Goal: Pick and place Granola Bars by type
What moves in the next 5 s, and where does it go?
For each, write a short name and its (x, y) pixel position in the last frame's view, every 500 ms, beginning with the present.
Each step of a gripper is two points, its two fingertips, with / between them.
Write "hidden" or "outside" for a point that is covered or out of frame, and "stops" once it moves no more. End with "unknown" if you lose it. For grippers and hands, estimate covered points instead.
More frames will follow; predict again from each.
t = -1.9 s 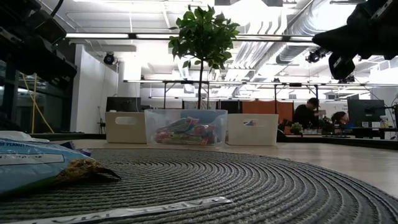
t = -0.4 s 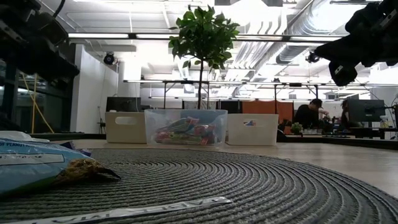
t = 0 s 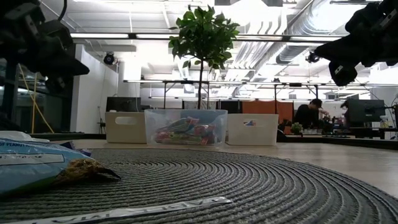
robot's left gripper: (89, 73)/(89, 73) (91, 74)/(91, 74) (100, 36)/(100, 36) (120, 30)/(120, 30) (154, 32)/(154, 32) (135, 63)/(135, 63) (98, 89)/(98, 89) (133, 60)/(133, 60) (77, 105)/(77, 105) outside outside

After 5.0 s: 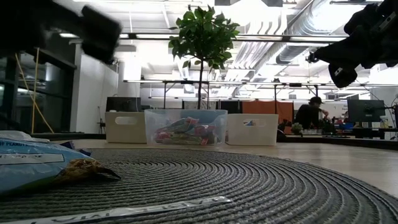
white and brown wrapped granola bar: (16, 141) (16, 141) (16, 141) (16, 141) (17, 141) (19, 143) (19, 143) (21, 139) (36, 102) (67, 26) (109, 6)
grey and purple wrapped granola bar: (53, 151) (53, 151) (53, 151) (53, 151) (53, 151) (54, 151) (56, 151) (60, 151) (67, 151) (75, 151) (75, 151)
light blue Quaker granola bar: (36, 166) (36, 166) (36, 166) (36, 166) (36, 166) (36, 166) (38, 166) (41, 167) (45, 168) (50, 169) (50, 169)
round grey woven table mat: (183, 185) (183, 185) (183, 185) (183, 185) (183, 185) (183, 185) (186, 185) (190, 185) stops
robot's left gripper: outside outside (6, 99)/outside (14, 138)/outside (4, 144)/outside (1, 158)/outside outside outside (46, 137)/(29, 139) (86, 50)/(75, 49) (116, 11)/(118, 9)

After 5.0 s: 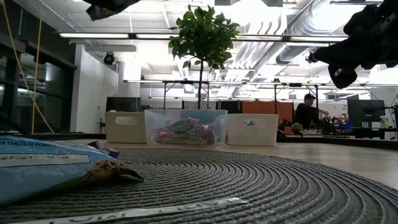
white and brown wrapped granola bar: (109, 6) (117, 41) (133, 67) (131, 104) (131, 106) (129, 113) (127, 119) hidden hidden hidden hidden
robot's left gripper: (116, 11)/(118, 9) (112, 47)/(116, 46) (129, 71)/(133, 69) (128, 103)/(132, 102) (126, 107)/(130, 106) (125, 111)/(128, 111) (125, 118)/(129, 117) (134, 112)/(144, 107) (122, 61)/(131, 51) (105, 26)/(114, 10) (67, 63)/(81, 48)

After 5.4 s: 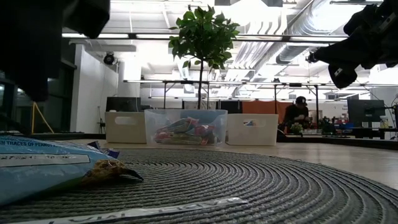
grey and purple wrapped granola bar: (75, 151) (75, 151) (75, 151) (76, 152) (78, 153) (81, 154) (77, 99) (73, 44) hidden (129, 28) (125, 57)
robot's left gripper: (45, 101)/(55, 79) (40, 142)/(52, 125) (55, 145)/(70, 125) (83, 144)/(100, 126) (69, 155)/(85, 139) (73, 180)/(93, 163) (72, 186)/(81, 179) (93, 93)/(97, 85) outside (141, 16)/(143, 12) (135, 51)/(138, 50)

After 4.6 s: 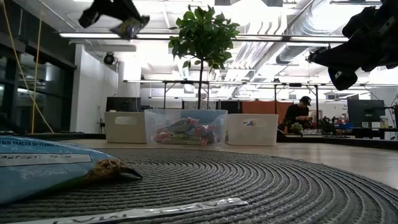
grey and purple wrapped granola bar: (129, 28) (124, 64) (124, 108) hidden hidden hidden hidden hidden hidden hidden hidden
robot's left gripper: (140, 24)/(142, 20) (134, 57)/(136, 56) (134, 100)/(136, 99) (145, 119)/(147, 119) (145, 119)/(151, 117) (149, 107)/(157, 102) (146, 68)/(152, 58) (119, 43)/(124, 29) (98, 14)/outside (69, 3)/outside (54, 9)/outside

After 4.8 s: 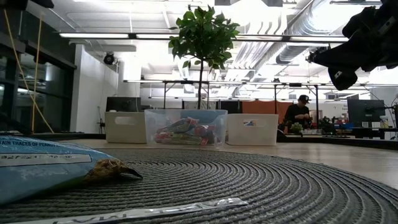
light blue Quaker granola bar: (50, 168) (50, 168) (50, 168) (51, 169) (54, 170) (55, 171) (53, 170) (53, 170) (88, 161) (130, 161) (143, 166)
round grey woven table mat: (193, 185) (193, 185) (193, 185) (193, 185) (193, 185) (193, 185) (195, 186) (198, 186) (200, 186) stops
robot's left gripper: (52, 4)/outside (34, 25)/outside (0, 59)/outside (38, 88)/(52, 61) (28, 143)/(38, 133) (27, 190)/(32, 197) (20, 213)/outside (21, 218)/outside (65, 191)/(69, 195) (195, 87)/(209, 78) (201, 104)/(217, 93)

